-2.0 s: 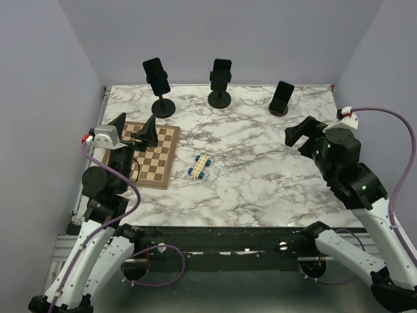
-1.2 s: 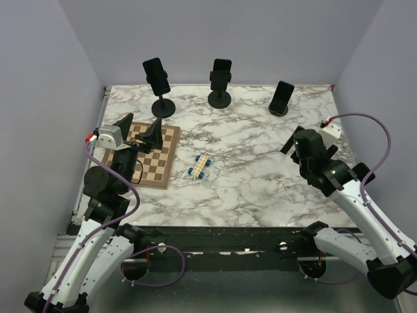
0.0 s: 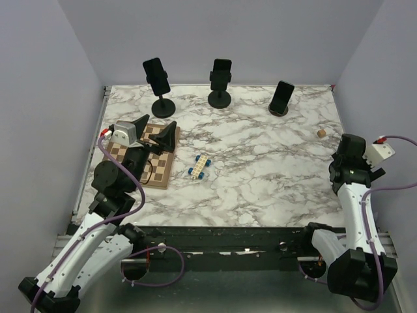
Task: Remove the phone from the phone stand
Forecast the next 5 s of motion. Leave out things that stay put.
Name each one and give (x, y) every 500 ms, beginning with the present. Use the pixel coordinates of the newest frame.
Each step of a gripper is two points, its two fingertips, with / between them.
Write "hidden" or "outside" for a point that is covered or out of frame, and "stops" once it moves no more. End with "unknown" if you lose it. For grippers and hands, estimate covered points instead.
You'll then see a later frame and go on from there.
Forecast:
black phone: hidden hidden hidden hidden hidden hidden hidden hidden hidden (358, 161) (314, 153)
robot's left gripper: (150, 115)/(175, 121) (152, 116)/(178, 122) (152, 116)/(178, 123) (152, 117)/(178, 123) (153, 117)/(179, 124) (152, 116)/(179, 124) (152, 116)/(179, 123) (153, 116)/(180, 123) (153, 116)/(180, 123) (153, 116)/(180, 123) (159, 116)/(185, 124)
robot's right gripper: (349, 157)/(364, 178) (355, 157)/(372, 177) (360, 162)/(377, 182) (356, 162)/(373, 182) (355, 163)/(372, 182) (355, 164)/(371, 183) (354, 165)/(370, 183) (356, 167)/(369, 183) (357, 169)/(370, 185) (371, 156)/(382, 174) (328, 134)/(334, 152)

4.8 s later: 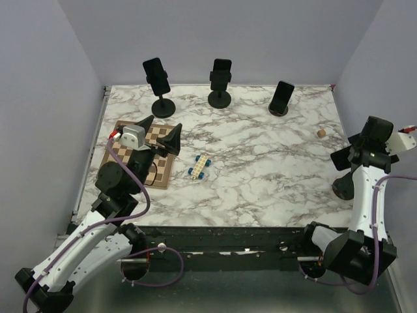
black phone: (349, 156) (274, 149) (251, 145) (243, 137) (238, 133) stops
robot's left gripper: (155, 116)/(182, 123) (160, 116)/(186, 124) (159, 116)/(186, 124) (163, 116)/(189, 124) (164, 117)/(189, 124) (163, 117)/(189, 124) (162, 116)/(188, 123) (164, 117)/(190, 124) (162, 116)/(188, 123) (164, 117)/(190, 124) (166, 117)/(191, 124)
robot's right gripper: (360, 142)/(369, 161) (283, 136)/(289, 154) (260, 136)/(260, 153) (252, 131)/(251, 147) (245, 125)/(244, 142) (243, 123)/(243, 142) (245, 123)/(253, 141) (257, 140)/(276, 150) (267, 125)/(289, 131) (276, 104)/(296, 112) (272, 85)/(292, 93)

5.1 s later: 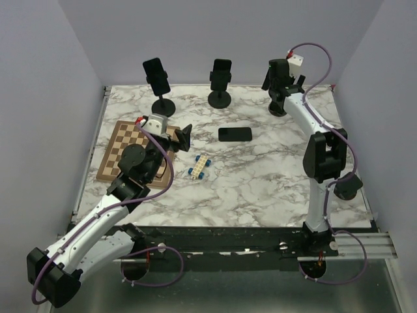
black phone with teal edge: (281, 96) (281, 96) (281, 96) (281, 96) (281, 96) (281, 96) (275, 113) (263, 141) (251, 163) (236, 153) (234, 154)
robot's right gripper: (272, 84)/(292, 92) (273, 88)/(292, 96) (277, 89)/(295, 97) (273, 92)/(292, 99) (276, 87)/(293, 97) (278, 89)/(291, 97) (279, 82)/(294, 89) (291, 107)/(303, 123) (257, 155)/(258, 172) (241, 147)/(242, 163) (240, 148)/(241, 163)

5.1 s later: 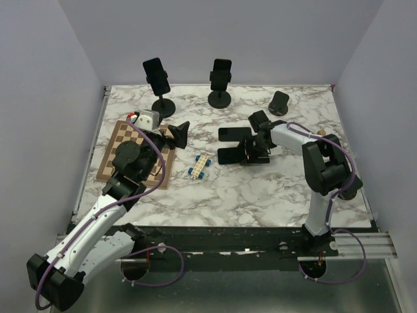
robot's left gripper: (164, 115)/(189, 121) (164, 115)/(189, 121) (162, 115)/(187, 121) (162, 115)/(186, 121) (157, 114)/(183, 119) (156, 114)/(182, 118) (154, 113)/(180, 118) (153, 113)/(178, 117) (152, 113)/(178, 116) (152, 113)/(176, 115) (153, 112)/(177, 112)
robot's right gripper: (240, 148)/(242, 164) (240, 148)/(242, 163) (240, 144)/(242, 161) (245, 134)/(254, 153) (244, 140)/(265, 144) (224, 102)/(245, 104) (212, 79)/(233, 82) (209, 72)/(230, 74) (213, 65)/(234, 68) (212, 66)/(229, 68) (206, 72)/(222, 70)

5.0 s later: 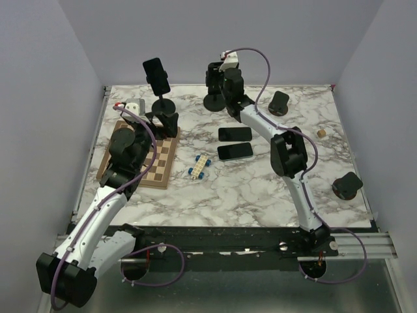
black phone: (216, 78) (205, 90) (199, 100) (197, 102) (197, 102) (197, 102) (198, 101) (198, 101) (198, 101) (197, 103) (196, 105)
black clamp phone stand with round base: (215, 93) (202, 106) (196, 117) (194, 119) stops
robot's left gripper: (154, 112)/(177, 112) (156, 115)/(178, 113) (169, 122)/(189, 121) (182, 125)/(193, 127) (186, 112)/(197, 114) (186, 106)/(194, 108) (190, 106)/(195, 108) (190, 106)/(198, 108) (192, 107)/(197, 108) (190, 110)/(195, 111) (189, 114)/(195, 115)
robot's right gripper: (205, 72)/(221, 71) (192, 89)/(206, 83) (187, 102)/(199, 94) (185, 102)/(197, 95) (185, 103)/(197, 96) (185, 102)/(196, 95) (185, 102)/(197, 95) (186, 101)/(197, 94) (186, 101)/(197, 94) (187, 101)/(199, 95) (187, 105)/(198, 97)

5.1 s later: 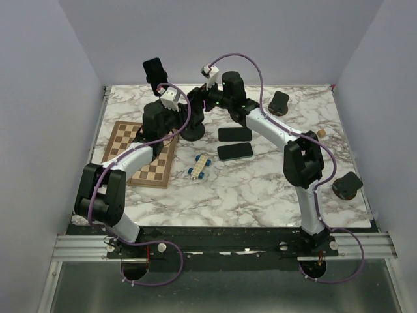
black phone: (195, 106) (195, 106) (193, 107) (200, 104) (205, 99) (205, 98) (205, 96) (205, 96) (205, 96) (202, 98) (200, 100)
black clamp phone stand with round base: (193, 121) (193, 121) (192, 123) (194, 122) (198, 116) (198, 115) (198, 113) (198, 113) (198, 113) (196, 114) (194, 115)
robot's left gripper: (190, 114)/(195, 115) (189, 113)/(194, 115) (187, 115)/(193, 116) (193, 123)/(194, 123) (193, 126)/(200, 128) (191, 103)/(203, 106) (194, 105)/(204, 108) (198, 101)/(205, 102) (200, 100)/(204, 101) (194, 104)/(199, 105) (192, 106)/(197, 107)
robot's right gripper: (187, 106)/(198, 97) (186, 105)/(196, 95) (183, 106)/(194, 96) (192, 107)/(198, 96) (196, 98)/(204, 89) (196, 95)/(205, 88) (196, 95)/(205, 88) (196, 95)/(205, 88) (196, 94)/(206, 87) (192, 94)/(203, 88) (192, 100)/(199, 91)

